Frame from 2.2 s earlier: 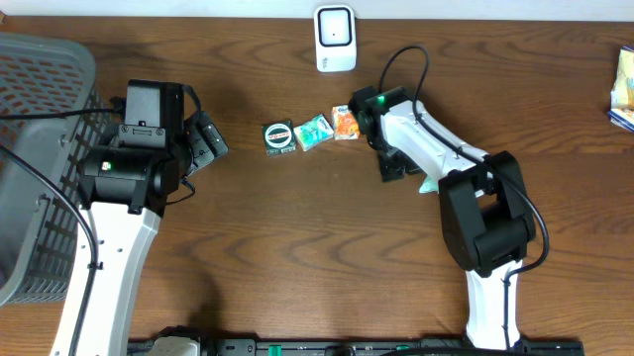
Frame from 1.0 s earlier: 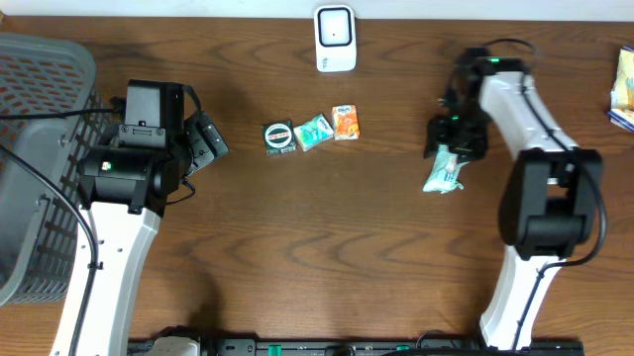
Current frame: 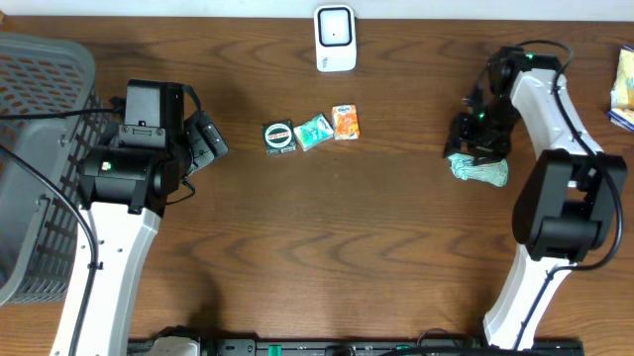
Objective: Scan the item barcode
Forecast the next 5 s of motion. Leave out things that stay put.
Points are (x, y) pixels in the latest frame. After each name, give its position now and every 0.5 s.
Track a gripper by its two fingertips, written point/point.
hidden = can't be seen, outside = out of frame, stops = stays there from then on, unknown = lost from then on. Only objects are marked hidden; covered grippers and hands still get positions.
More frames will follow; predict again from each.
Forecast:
mint green wipes packet: (477, 169) (477, 169) (436, 160) (408, 154) (408, 154) (399, 146) (388, 136) (388, 144) (395, 166) (401, 183) (388, 167)
robot's right gripper: (448, 155)/(473, 163) (516, 138)/(553, 163) (437, 158)/(455, 175) (418, 136)/(441, 148) (389, 159)/(419, 143) (398, 167)/(419, 151) (385, 147)/(385, 147) (385, 178)/(385, 178) (427, 162)/(442, 174) (400, 171)/(416, 178) (388, 175)/(388, 175)

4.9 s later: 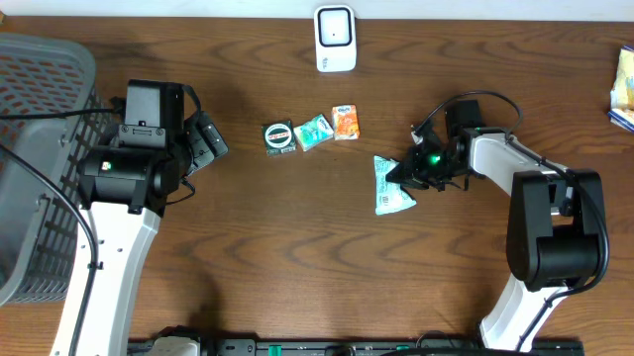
mint green wipes packet: (391, 187) (377, 89) (356, 61) (356, 62) (356, 62) (371, 85) hidden (421, 182) (422, 184) (418, 173) (399, 110)
robot's right gripper: (390, 179)/(390, 179) (383, 62)/(383, 62) (356, 55)/(356, 55) (357, 57)/(357, 57) (358, 57)/(358, 57) (373, 81)/(373, 81) (417, 120)/(417, 120) (414, 172)/(429, 167) (387, 157)/(424, 146) (409, 189)/(427, 185) (409, 152)/(409, 152)

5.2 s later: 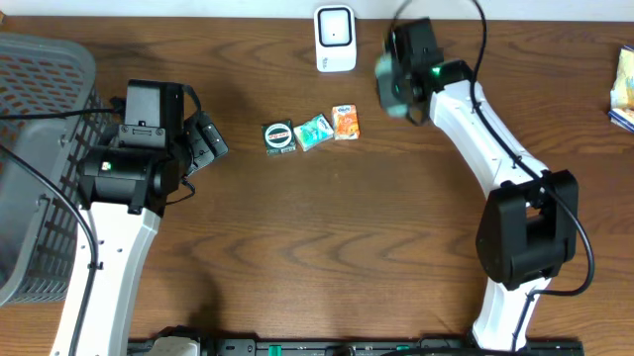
mint green wipes packet: (391, 85) hidden hidden hidden hidden (580, 113) stops
small orange tissue pack: (345, 122) (345, 122) (345, 122) (345, 122) (345, 122) (345, 122) (345, 122) (345, 122) (345, 125) (358, 130) (379, 135)
robot's right gripper: (389, 81)/(389, 81) (357, 12)/(357, 12) (327, 20)/(327, 20) (347, 20)/(347, 20) (520, 48)/(521, 48) (560, 90)/(600, 102) (420, 84)/(449, 94) (336, 108)/(363, 110) (344, 126)/(351, 127) (352, 106)/(352, 106) (373, 130)/(374, 130)

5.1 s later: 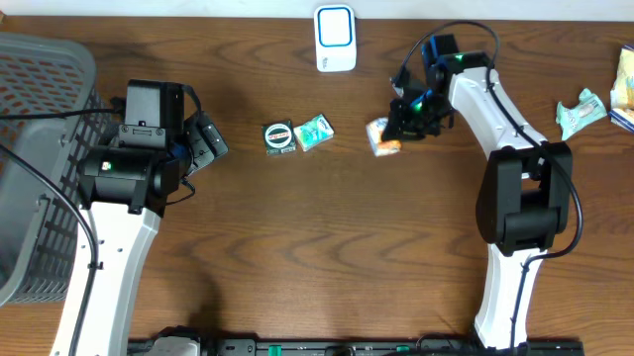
small orange tissue pack: (383, 136) (395, 151) (395, 151) (389, 155) (371, 163) (373, 167) (387, 166) (379, 151) (370, 118) (363, 85) (357, 77)
robot's right gripper: (386, 139)/(391, 139) (385, 150)/(407, 146) (373, 154)/(394, 144) (390, 157)/(390, 157) (350, 142)/(350, 142) (385, 163)/(390, 167) (393, 154)/(411, 158) (388, 168)/(388, 168) (368, 100)/(368, 100) (368, 79)/(368, 79) (356, 68)/(356, 68)

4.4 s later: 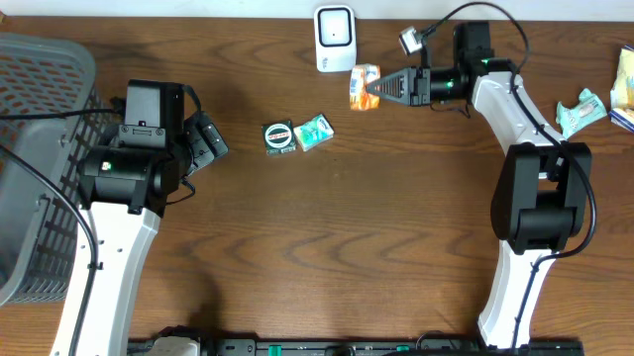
small orange tissue pack: (365, 87) (358, 78) (352, 70) (346, 61) hidden hidden hidden hidden (598, 93) hidden (600, 88)
robot's right gripper: (368, 87)/(368, 87) (359, 68)/(359, 68) (347, 70)/(347, 70) (355, 58)/(355, 58) outside (334, 17)/(334, 17) (350, 24)/(350, 24) (484, 8)/(484, 8) (566, 87)/(621, 91) (449, 64)/(472, 75) (326, 115)/(356, 126)

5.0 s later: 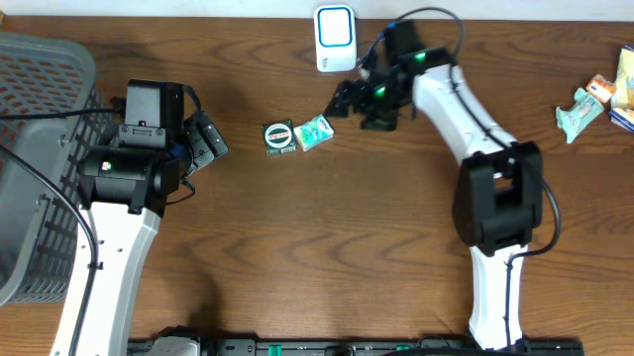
small teal tissue pack: (313, 132) (313, 132) (316, 134) (341, 115) (379, 78) (366, 82) (350, 89) hidden hidden hidden hidden
robot's right gripper: (326, 115)/(356, 126) (302, 127)/(330, 149) (320, 138)/(321, 139) (353, 108)/(353, 108) (395, 74)/(395, 74) (357, 88)/(357, 88) (366, 88)/(366, 88) (356, 21)/(356, 21) (349, 19)/(349, 19) (356, 15)/(356, 15) (557, 32)/(557, 32)

